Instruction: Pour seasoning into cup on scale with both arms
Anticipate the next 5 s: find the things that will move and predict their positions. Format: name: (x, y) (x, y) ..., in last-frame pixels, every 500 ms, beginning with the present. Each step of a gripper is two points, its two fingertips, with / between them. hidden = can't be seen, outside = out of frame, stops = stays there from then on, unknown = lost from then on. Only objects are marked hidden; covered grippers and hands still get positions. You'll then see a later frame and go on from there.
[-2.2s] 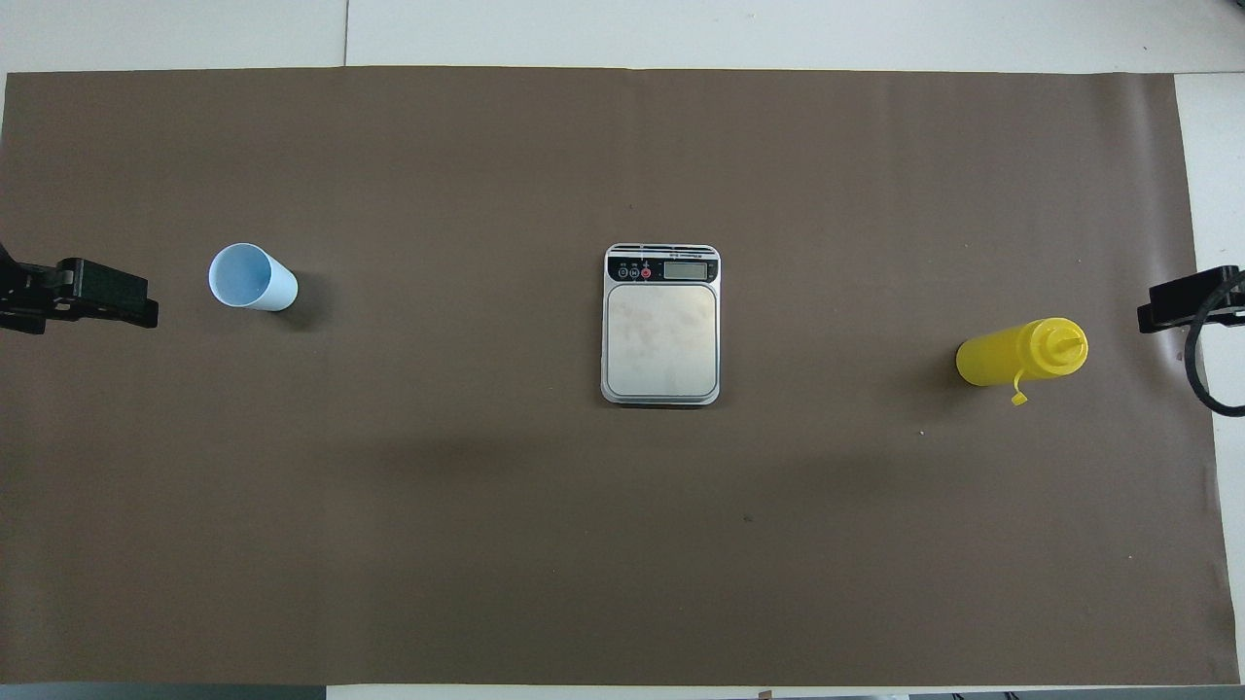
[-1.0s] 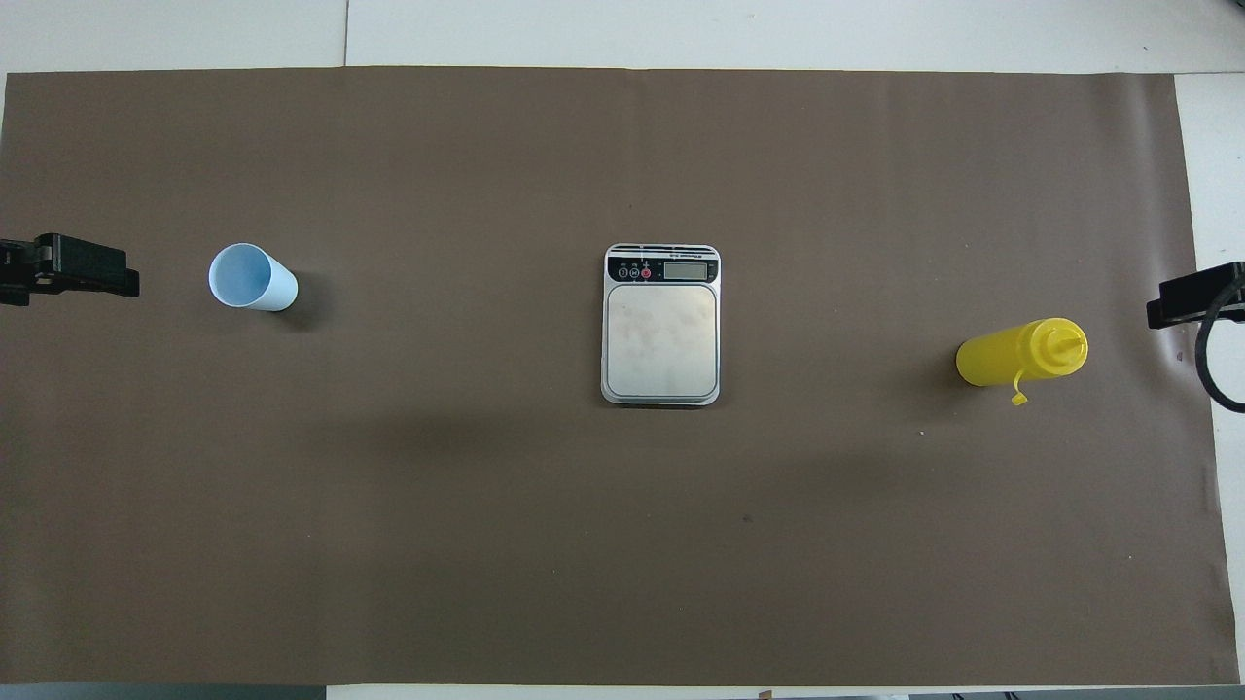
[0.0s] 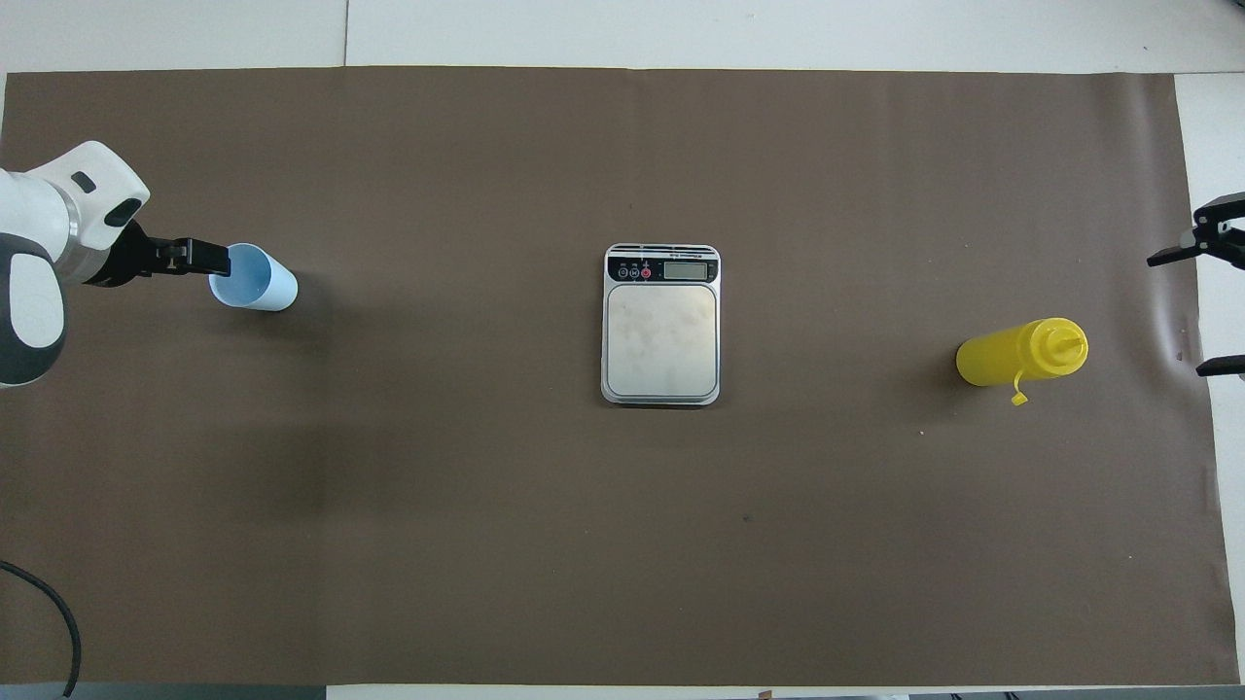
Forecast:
light blue cup: (253, 278) (255, 283) (257, 290) (285, 288) (411, 288) (575, 293) (645, 306) (664, 315) stops
robot's left gripper: (220, 264)/(145, 265) (234, 283)/(173, 283) (233, 287)/(224, 287) (236, 288)/(233, 288) (388, 294)/(385, 295) (554, 306)/(551, 308) (625, 319)/(622, 320) (638, 330)/(635, 332) (659, 316)/(613, 341) (622, 317)/(549, 354) (478, 284)/(401, 304)
robot's right gripper: (1206, 361)/(1159, 262) (1183, 366)/(1173, 263) (1173, 382)/(1154, 292) (1182, 367)/(1161, 286) (1120, 375)/(1102, 301) (1070, 381)/(1058, 310) (1040, 382)/(1027, 311) (1021, 385)/(1006, 315) (1019, 383)/(1006, 313) (1005, 374)/(995, 323) (998, 360)/(992, 321)

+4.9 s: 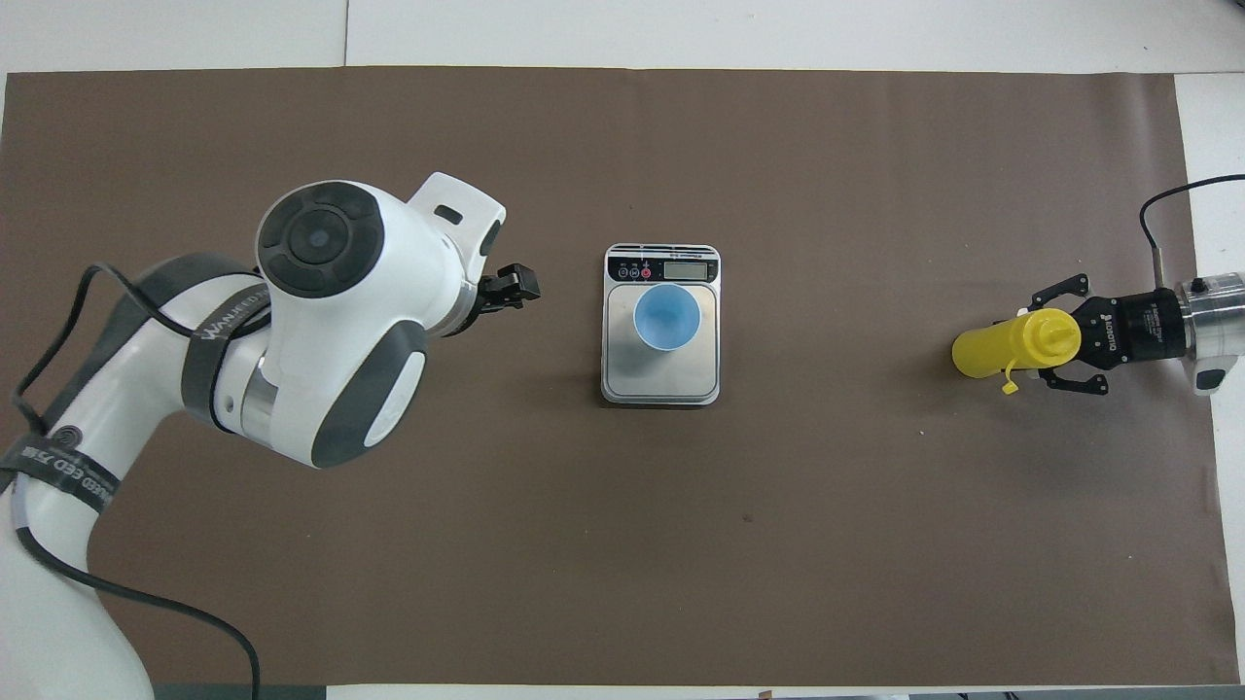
yellow squeeze bottle: (1017, 344) (1013, 313) (937, 278) (869, 283) (826, 291) (802, 304) (791, 317) hidden (787, 313) (785, 314) (795, 311)
robot's left gripper: (511, 295)/(435, 319) (343, 266)/(261, 278) (194, 279)/(102, 284) (142, 283)/(40, 284) (159, 310)/(58, 309) (156, 310)/(54, 310) stops
robot's right gripper: (1001, 365)/(994, 326) (995, 334)/(990, 297) (919, 299)/(916, 260) (884, 310)/(880, 272) (853, 310)/(850, 271) (848, 315)/(843, 276) (844, 336)/(839, 299) (825, 316)/(821, 280) (806, 321)/(803, 285) stops

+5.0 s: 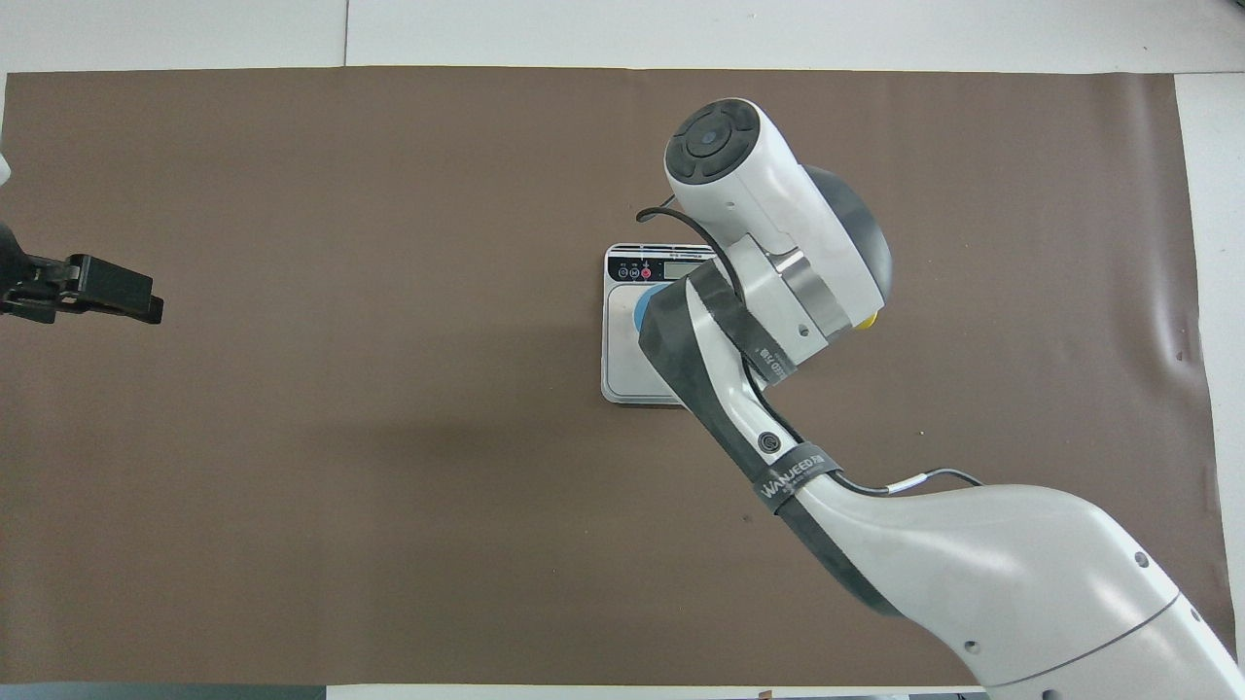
yellow squeeze bottle: (796, 311) (955, 290) (1111, 317) (1101, 334) (1063, 336) (1039, 349) (1026, 348) stops
robot's right gripper: (815, 318)/(809, 282) (977, 313)/(960, 272) (1143, 342)/(1135, 296) (1061, 352)/(1064, 312) (1039, 358)/(1044, 322) (1020, 365)/(1025, 330) (1003, 366)/(1006, 330) (1015, 384)/(1022, 316) (1088, 422)/(1091, 348) (1165, 382)/(1155, 299) (1146, 324)/(1097, 250)

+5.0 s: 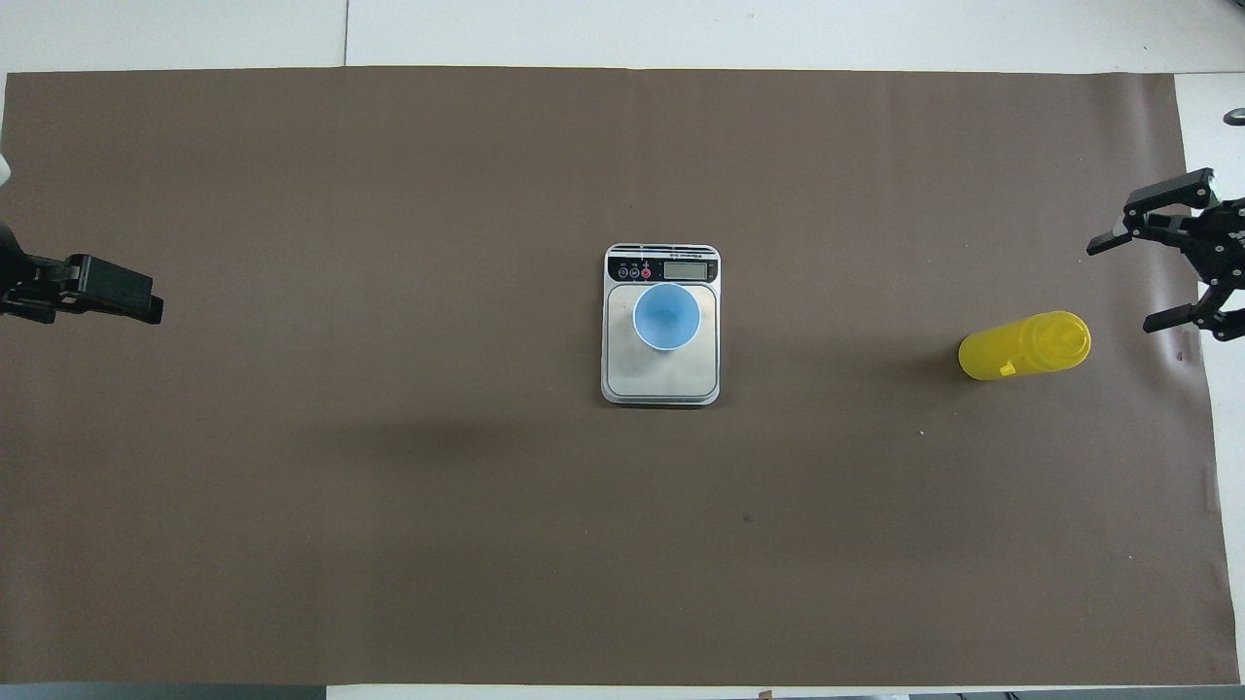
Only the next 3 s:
robot's right gripper: (1147, 321)/(1095, 249) (1169, 313)/(1086, 263) (1192, 320)/(1103, 291) (1237, 327)/(1133, 315) (1221, 324)/(1112, 320) stops

